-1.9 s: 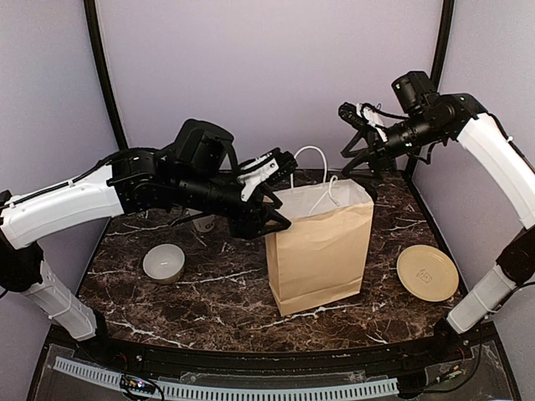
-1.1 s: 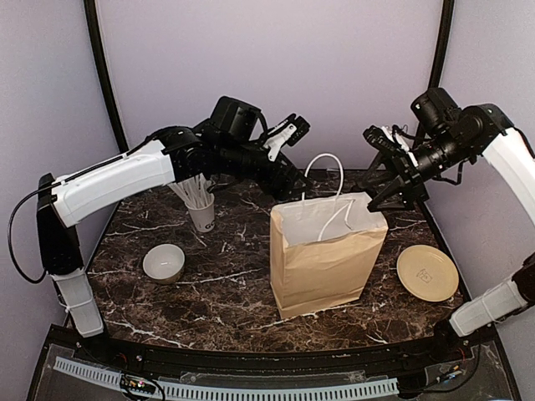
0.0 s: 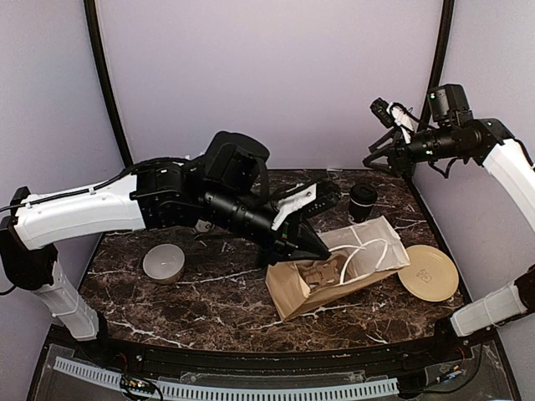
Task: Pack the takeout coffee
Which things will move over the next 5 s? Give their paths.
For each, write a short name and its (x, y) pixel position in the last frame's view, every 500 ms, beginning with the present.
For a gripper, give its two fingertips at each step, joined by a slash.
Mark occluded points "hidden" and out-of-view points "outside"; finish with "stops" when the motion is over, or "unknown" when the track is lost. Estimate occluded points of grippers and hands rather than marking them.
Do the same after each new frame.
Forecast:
brown paper bag with white handles: (334, 269) (343, 298) (334, 315) (327, 327) (333, 289) (340, 254) (340, 252) (336, 249) (331, 216) (315, 214) (348, 246)
brown cardboard cup carrier: (322, 276) (324, 291) hidden hidden hidden hidden hidden hidden hidden hidden hidden
robot's left gripper: (327, 255)/(327, 256) (336, 293)/(336, 294) (327, 311)/(326, 312) (325, 328)/(325, 330) (324, 209)/(325, 210) (310, 179)/(316, 185) (315, 166)/(327, 177) (339, 185)/(339, 186) (321, 129)/(321, 129) (299, 117)/(300, 117) (285, 159)/(300, 171)
robot's right gripper: (365, 162)/(371, 150) (362, 174)/(368, 161) (361, 190)/(363, 177) (364, 203)/(361, 188) (369, 191)/(368, 175) (371, 191)/(370, 173) (374, 213)/(369, 193) (350, 206)/(348, 200) (347, 132)/(347, 131) (334, 120)/(333, 120) (338, 173)/(333, 152)

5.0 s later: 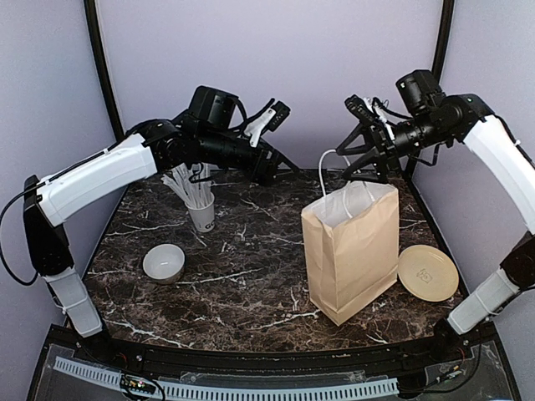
brown paper bag with white handles: (351, 249) (361, 254) (366, 260) (366, 260) (366, 260) (346, 251) (280, 221) (267, 217) stops
robot's left gripper: (282, 159)/(298, 173) (296, 157)/(312, 172) (330, 191)/(348, 201) (325, 178)/(345, 185) (347, 182)/(359, 187) (330, 187)/(330, 188) (271, 170)/(272, 170) (248, 169)/(263, 174) stops
robot's right gripper: (344, 176)/(339, 152) (375, 170)/(375, 143) (395, 143)/(406, 125) (405, 153)/(416, 142) (403, 155)/(414, 144) (397, 174)/(405, 161) (368, 183)/(378, 168) (360, 188)/(372, 173) (360, 194)/(372, 180) (358, 197)/(369, 183) (361, 200)/(369, 189)

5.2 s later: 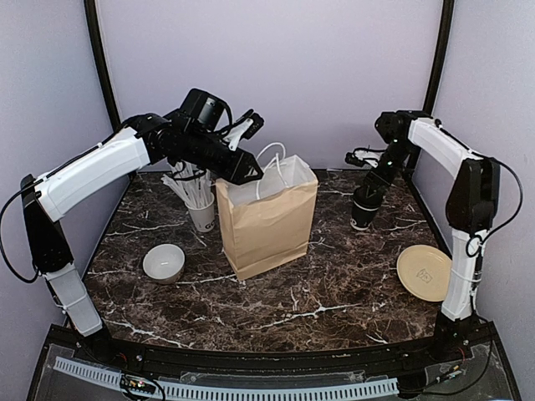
brown paper bag with white handles: (267, 216) (272, 219) (276, 226) (281, 239) (278, 243) (274, 243) (274, 243) (275, 268) (283, 298) (290, 309) (294, 313)
black lidded coffee cup: (365, 209) (352, 163) (329, 160) (313, 191) (310, 209) (308, 221) (287, 219) (276, 231) hidden hidden hidden
brown cardboard cup carrier: hidden hidden (273, 239) (277, 248) hidden hidden hidden hidden (266, 280) hidden hidden
robot's left gripper: (253, 172)/(262, 177) (263, 174)/(263, 175) (273, 179)/(274, 179) (284, 192)/(284, 192) (276, 182)/(277, 183) (268, 175)/(277, 188) (223, 154)/(239, 170) (186, 148)/(207, 162) (182, 149)/(204, 162) (196, 155)/(217, 168) (204, 152)/(225, 164)
robot's right gripper: (365, 200)/(373, 189) (372, 152)/(377, 135) (351, 164)/(351, 137) (328, 200)/(323, 168) (329, 228)/(317, 194) (326, 234)/(315, 201) (297, 226)/(290, 194) (283, 278)/(269, 244) (325, 304)/(307, 274) (332, 306)/(314, 276) (330, 307)/(316, 277)

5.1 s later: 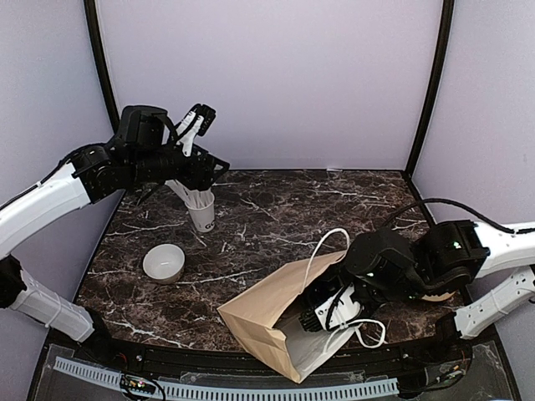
brown paper bag with white handles: (294, 314) (294, 316) (294, 316) (294, 316) (293, 313) (288, 308) (280, 290) (262, 270) (251, 261) stops
robot's left gripper: (206, 154)/(227, 166) (218, 157)/(238, 169) (218, 161)/(238, 173) (220, 161)/(239, 174) (222, 161)/(241, 173) (225, 156)/(244, 168) (221, 155)/(240, 167) (200, 163)/(219, 175) (190, 168)/(209, 179) (187, 171)/(206, 182) (184, 167)/(203, 179)
robot's right gripper: (330, 306)/(316, 276) (328, 309)/(314, 279) (321, 308)/(307, 280) (320, 311)/(305, 283) (317, 310)/(302, 282) (309, 303)/(294, 276) (300, 292)/(284, 264) (287, 276)/(271, 251) (282, 268)/(265, 247) (288, 265)/(271, 245) (287, 265)/(270, 245)

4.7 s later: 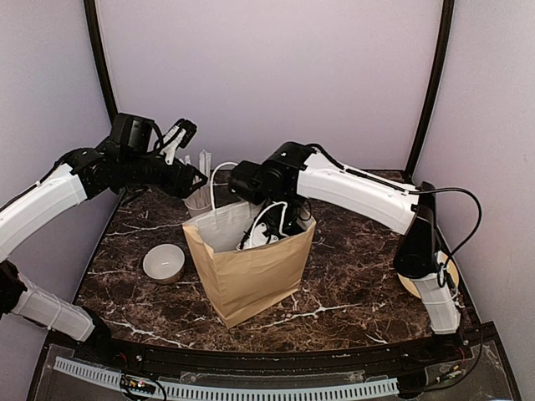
brown paper bag with white handles: (250, 260) (248, 260) (257, 271) (267, 278) (290, 268) (291, 267) (293, 265) (294, 265) (292, 258) (285, 245) (290, 251)
black lidded coffee cup: hidden hidden hidden hidden hidden (306, 259) (307, 259) (307, 259) (304, 256) (297, 245) (299, 253)
robot's left gripper: (187, 170)/(206, 180) (178, 163)/(198, 176) (197, 179)/(208, 193) (218, 194)/(229, 205) (216, 180)/(230, 185) (237, 188)/(247, 189) (254, 181)/(265, 180) (237, 157)/(252, 158) (269, 181)/(270, 182) (281, 164)/(282, 164) (302, 225)/(302, 226)
robot's right gripper: (288, 265)/(271, 246) (284, 269)/(263, 242) (278, 270)/(257, 234) (276, 267)/(260, 229) (280, 257)/(264, 215) (284, 247)/(269, 205) (306, 218)/(291, 172) (338, 171)/(339, 131) (340, 167)/(348, 132) (353, 159)/(367, 130) (350, 167)/(363, 140)

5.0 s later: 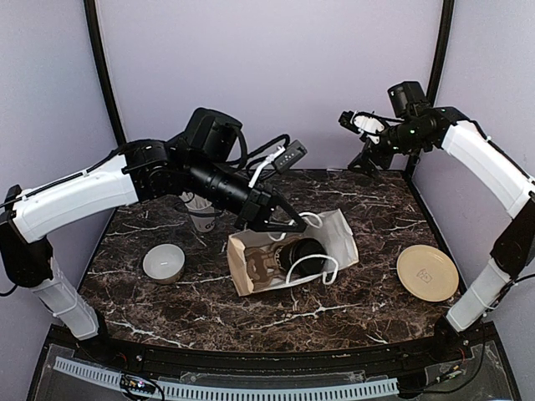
brown paper bag with white handles: (292, 253) (296, 295) (295, 287) (288, 260) (276, 231) stops
black lidded coffee cup: (300, 256) (310, 285) (307, 275) (305, 269) hidden hidden hidden hidden hidden hidden hidden
brown cardboard cup carrier: (278, 262) (280, 280) (280, 274) (279, 268) hidden hidden hidden hidden hidden hidden hidden
robot's left gripper: (304, 228)/(304, 228) (312, 241)/(312, 241) (312, 221)/(313, 222) (295, 177)/(295, 177) (285, 164)/(286, 164) (252, 140)/(267, 153) (190, 159)/(200, 162) (196, 167)/(206, 169) (196, 166)/(205, 168) (196, 170)/(202, 172) (196, 156)/(196, 156)
robot's right gripper: (350, 168)/(362, 140) (347, 177)/(359, 149) (347, 171)/(357, 144) (348, 180)/(353, 153) (349, 188)/(354, 161) (350, 184)/(358, 160) (349, 188)/(360, 168) (355, 187)/(366, 164) stops

